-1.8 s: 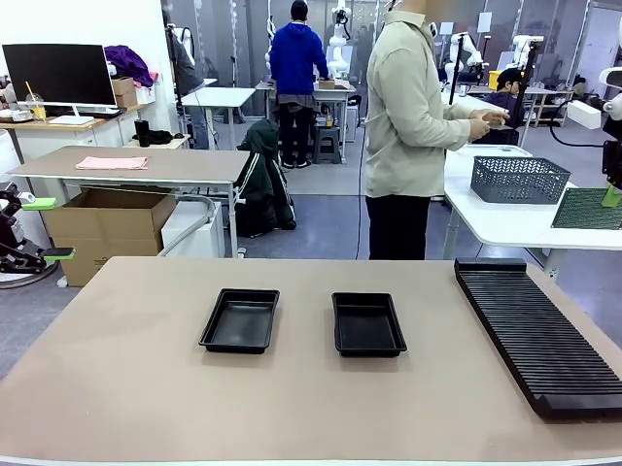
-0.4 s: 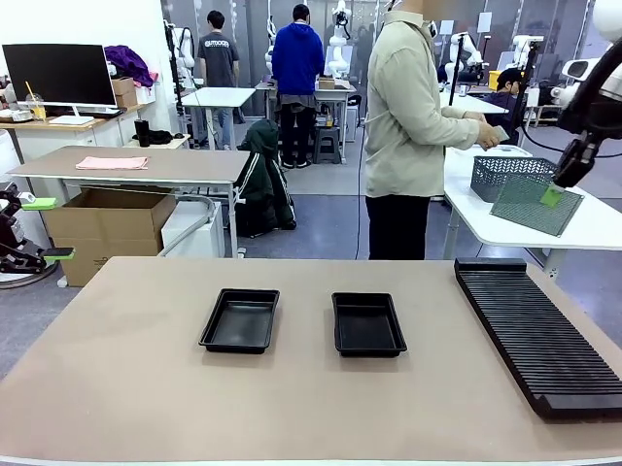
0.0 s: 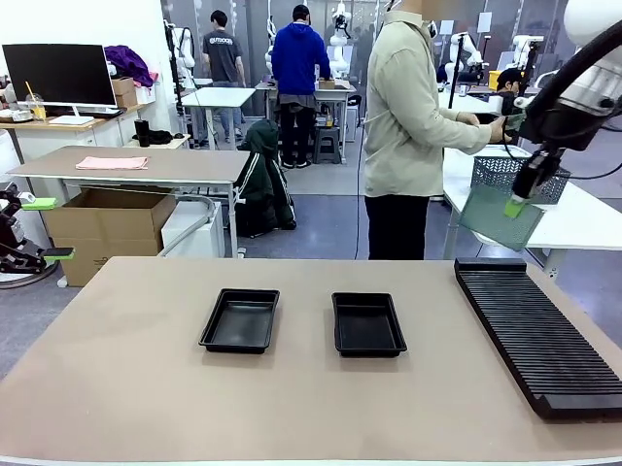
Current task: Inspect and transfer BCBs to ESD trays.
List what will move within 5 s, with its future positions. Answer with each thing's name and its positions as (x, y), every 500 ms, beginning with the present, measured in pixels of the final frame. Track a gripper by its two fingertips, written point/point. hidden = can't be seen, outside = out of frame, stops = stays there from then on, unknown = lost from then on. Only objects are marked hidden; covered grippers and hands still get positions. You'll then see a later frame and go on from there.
green circuit board: (501, 217) (449, 224) (386, 233) (339, 245) (303, 261) (282, 273) (260, 285) (242, 297) (239, 306) (238, 312) (237, 314)
robot's right gripper: (509, 216)/(508, 216) (455, 225)/(454, 225) (393, 232)/(392, 232) (344, 244)/(343, 243) (308, 258)/(307, 257) (274, 268)/(273, 267) (256, 279)/(256, 278) (248, 295)/(248, 294) (246, 303)/(246, 302) (243, 311)/(243, 310) (244, 311)/(243, 310)

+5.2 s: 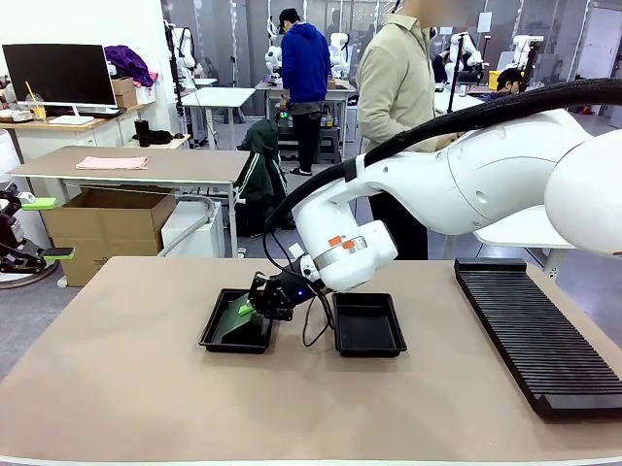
green circuit board: (237, 315) (239, 320) (243, 319) (244, 322) stops
robot's left gripper: (55, 207)/(72, 251) (55, 207)/(72, 251) (55, 207)/(72, 251) (55, 207)/(72, 251) (55, 207)/(72, 251) (55, 207)/(72, 251) (55, 207)/(72, 251) (55, 207)/(72, 251) (55, 207)/(72, 251) (67, 206)/(77, 249) (105, 210)/(96, 246)
robot's right gripper: (244, 312)/(242, 310) (247, 318)/(235, 307) (257, 322)/(232, 303) (267, 313)/(231, 295) (276, 303)/(237, 291) (287, 294)/(246, 284) (286, 296)/(246, 286) (286, 296)/(245, 286) (286, 296)/(245, 286) (286, 290)/(247, 274) (303, 292)/(267, 270)

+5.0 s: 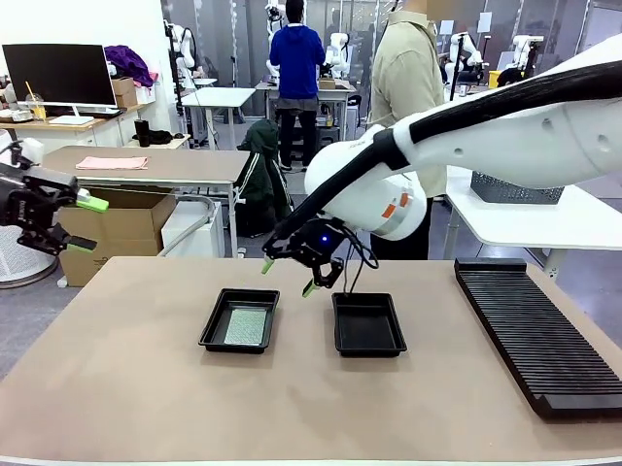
robot's left gripper: (105, 210)/(96, 246) (144, 233)/(118, 256) (170, 253)/(135, 266) (200, 270)/(161, 276) (219, 283)/(179, 284) (230, 289)/(188, 290) (229, 296)/(188, 294) (233, 302)/(194, 297) (233, 309)/(195, 305) (230, 312)/(195, 308) (225, 315)/(197, 313)
robot's right gripper: (303, 292)/(267, 270) (311, 287)/(278, 260) (323, 289)/(293, 259) (330, 291)/(301, 261) stops

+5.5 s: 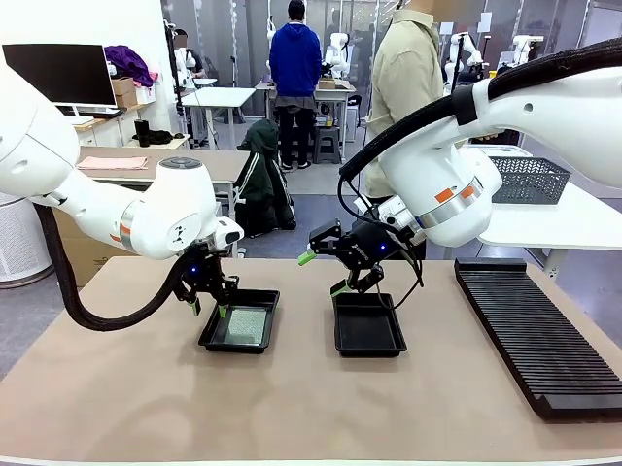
green circuit board: (246, 326) (245, 326) (243, 325) (243, 325) (243, 325) (243, 325) (240, 324) (218, 320) (182, 323) (144, 321) (128, 323)
black ESD tray: (241, 320) (240, 320) (239, 320) (238, 320) (238, 320) (238, 320) (235, 319) (210, 315) (173, 317) (134, 314) (118, 317)
robot's left gripper: (221, 315)/(200, 313) (218, 318)/(205, 317) (215, 323)/(210, 323) (214, 322)/(213, 322) (215, 322)/(213, 322) (215, 322)/(213, 322) (212, 321)/(211, 321) (184, 313)/(183, 313) (146, 315)/(144, 315) (107, 313)/(106, 313) (91, 315)/(90, 315)

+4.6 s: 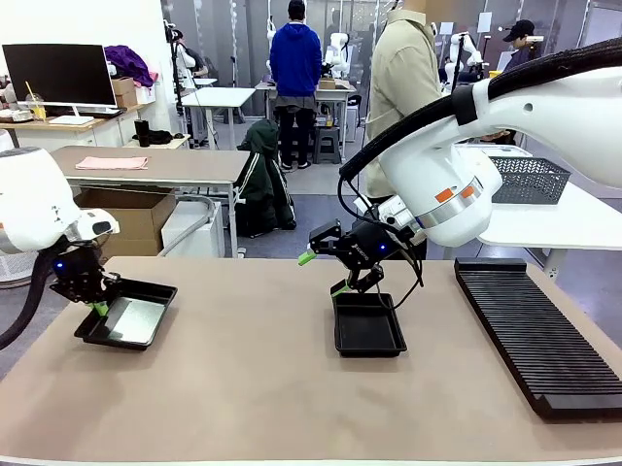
green circuit board: (137, 320) (126, 324) stops
black ESD tray: (126, 314) (116, 317) stops
robot's left gripper: (102, 313)/(100, 313) (91, 317)/(89, 317) (92, 325)/(91, 325) (99, 323)/(83, 324) (104, 316)/(77, 317) (97, 296)/(56, 297) (89, 271)/(45, 269) stops

